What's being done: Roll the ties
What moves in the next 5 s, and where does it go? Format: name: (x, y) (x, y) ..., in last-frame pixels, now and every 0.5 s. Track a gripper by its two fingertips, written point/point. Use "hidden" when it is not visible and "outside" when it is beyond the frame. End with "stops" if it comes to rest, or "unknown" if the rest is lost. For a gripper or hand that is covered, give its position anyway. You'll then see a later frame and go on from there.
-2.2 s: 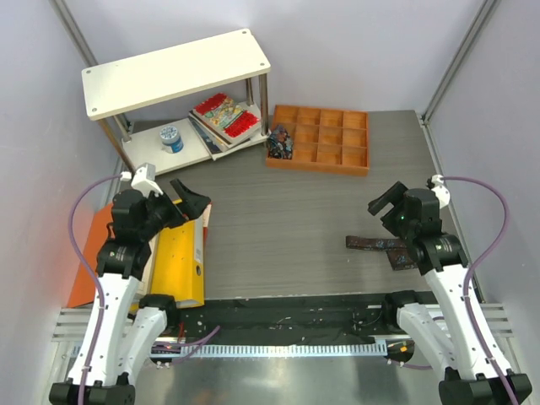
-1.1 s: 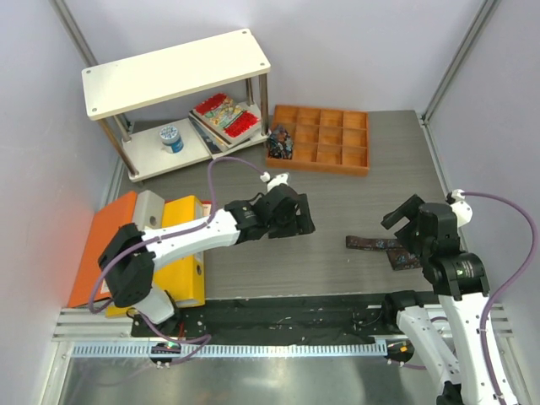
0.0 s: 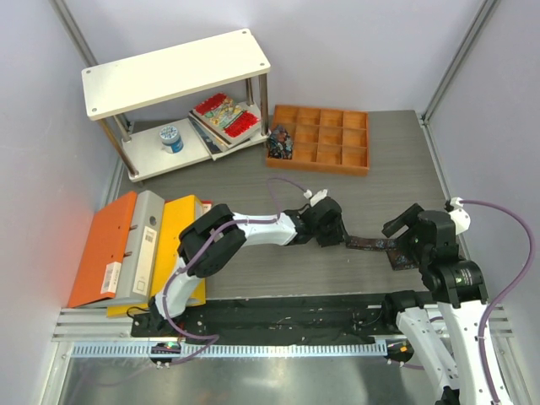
dark brown floral tie: (394, 251) (394, 251) (374, 242) (347, 233) (336, 236) (332, 239) (322, 230) (315, 222) (330, 240) (337, 248) (337, 248)
robot's left gripper: (340, 243)/(350, 240) (350, 244)/(351, 244) (313, 221)/(314, 221) (261, 221)/(261, 221) (237, 229)/(237, 229) (226, 233)/(226, 233) (221, 237)/(221, 237) (222, 214)/(223, 214) (246, 249)/(246, 249) (230, 260)/(232, 261) (225, 258)/(228, 258)
robot's right gripper: (387, 225)/(407, 244) (386, 227)/(406, 246) (380, 224)/(399, 243) (367, 230)/(381, 249) (364, 208)/(380, 223) (356, 220)/(368, 225) (360, 221)/(361, 221) (416, 159)/(417, 160) (409, 205)/(414, 212) (349, 198)/(375, 207) (334, 213)/(355, 212)

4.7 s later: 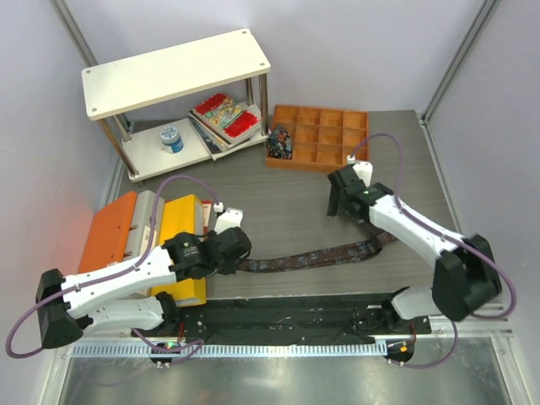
robot's left gripper: (227, 261)/(230, 261) (224, 257)/(227, 257) (223, 254)/(224, 254) (219, 252)/(220, 252) (214, 250)/(217, 250) (214, 250)/(217, 250) (214, 251)/(217, 251) (214, 252)/(217, 252) (213, 251)/(216, 252) (210, 251)/(213, 251) (201, 251)/(203, 251)
robot's right gripper: (337, 212)/(363, 215) (336, 211)/(353, 210) (368, 212)/(368, 212) (421, 224)/(422, 226) (416, 225)/(428, 251) (420, 240)/(426, 261) (415, 260)/(419, 273) (419, 261)/(419, 261) (429, 241)/(430, 242) (401, 225)/(414, 248) (358, 210)/(362, 214)

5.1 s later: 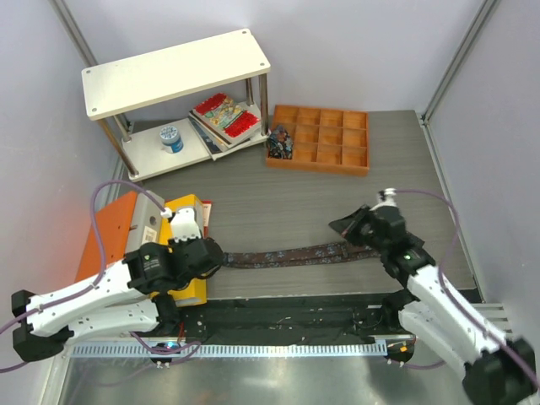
dark brown floral tie: (337, 252) (340, 254) (360, 252) stops
robot's left gripper: (204, 254)/(205, 254) (214, 259)/(214, 259) (240, 264)/(241, 264) (241, 257)/(241, 257) (240, 259)/(240, 259) (247, 255)/(248, 255) (257, 250)/(257, 250) (267, 247)/(267, 247) (264, 258)/(273, 259) (261, 256)/(281, 257) (255, 249)/(274, 250)
robot's right gripper: (330, 225)/(330, 226) (317, 248)/(317, 248) (352, 246)/(354, 247) (290, 246)/(290, 246) (258, 259)/(258, 259) (248, 260)/(249, 260) (263, 260)/(264, 260) (304, 260)/(306, 260) (310, 257)/(312, 258) (311, 257)/(312, 257) (300, 254)/(301, 254)

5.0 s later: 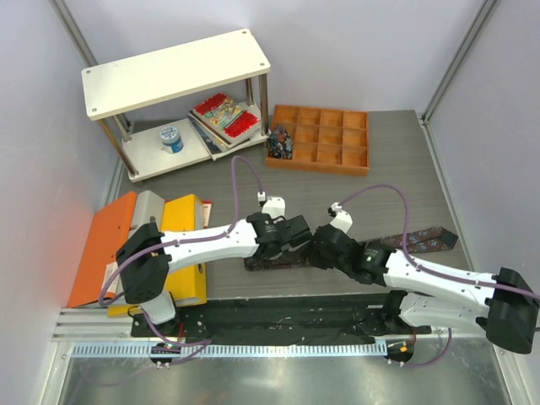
robot's left gripper: (257, 249)/(276, 250) (222, 249)/(243, 247) (214, 255)/(237, 252) (228, 255)/(251, 254) (237, 256)/(256, 256) (245, 260)/(260, 260) (241, 262)/(259, 260) (243, 268)/(258, 266) (257, 265)/(264, 263) (260, 261)/(260, 261) (245, 260)/(246, 260)
robot's right gripper: (301, 254)/(302, 254) (267, 252)/(268, 252) (259, 254)/(260, 254) (270, 259)/(271, 259) (273, 259)/(273, 259) (275, 260)/(276, 260) (276, 261)/(276, 261) (276, 261)/(277, 261) (277, 261)/(277, 261) (275, 262)/(276, 262) (254, 264)/(255, 264)

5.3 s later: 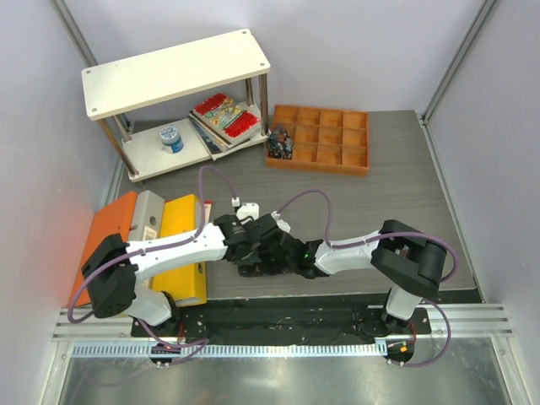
dark brown floral tie: (349, 256) (349, 257) (348, 258) (347, 259) (341, 264) (336, 266) (334, 267) (339, 266) (344, 264) stops
robot's left gripper: (245, 259)/(246, 259) (259, 258)/(259, 258) (258, 262)/(259, 262) (250, 262)/(251, 262) (245, 274)/(246, 274) (236, 278)/(237, 278) (242, 272)/(243, 272) (254, 276)/(257, 277) (263, 268)/(282, 274) (258, 259)/(278, 263) (246, 241)/(252, 243)
robot's right gripper: (248, 268)/(249, 268) (266, 276)/(266, 276) (279, 272)/(280, 272) (289, 271)/(289, 271) (286, 268)/(287, 268) (257, 273)/(257, 273) (276, 261)/(277, 262) (309, 253)/(310, 254) (318, 256)/(319, 256) (309, 269)/(310, 269) (278, 291)/(280, 292)

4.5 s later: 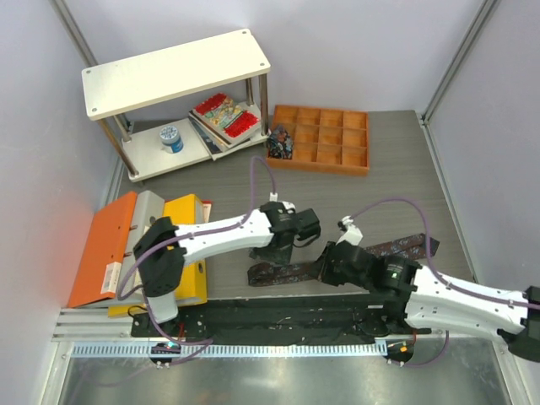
dark brown floral tie: (346, 263) (346, 263) (346, 263) (345, 263) (344, 263) (345, 263) (346, 263) (346, 263) (346, 263) (353, 259) (358, 258)
robot's left gripper: (256, 257)/(275, 260) (247, 242)/(253, 244) (254, 257)/(259, 258) (252, 265)/(259, 267) (250, 267)/(259, 269) (245, 255)/(264, 258) (234, 245)/(255, 248) (214, 248)/(236, 249) (210, 250)/(232, 251) (210, 246)/(232, 244) (223, 252)/(244, 251)
robot's right gripper: (307, 271)/(308, 272) (276, 291)/(279, 291) (263, 287)/(266, 287) (260, 281)/(263, 281) (259, 281)/(262, 281) (260, 280)/(267, 280) (251, 271)/(276, 266) (247, 269)/(270, 262) (251, 268)/(259, 266) (270, 262)/(273, 262) (289, 263)/(291, 263)

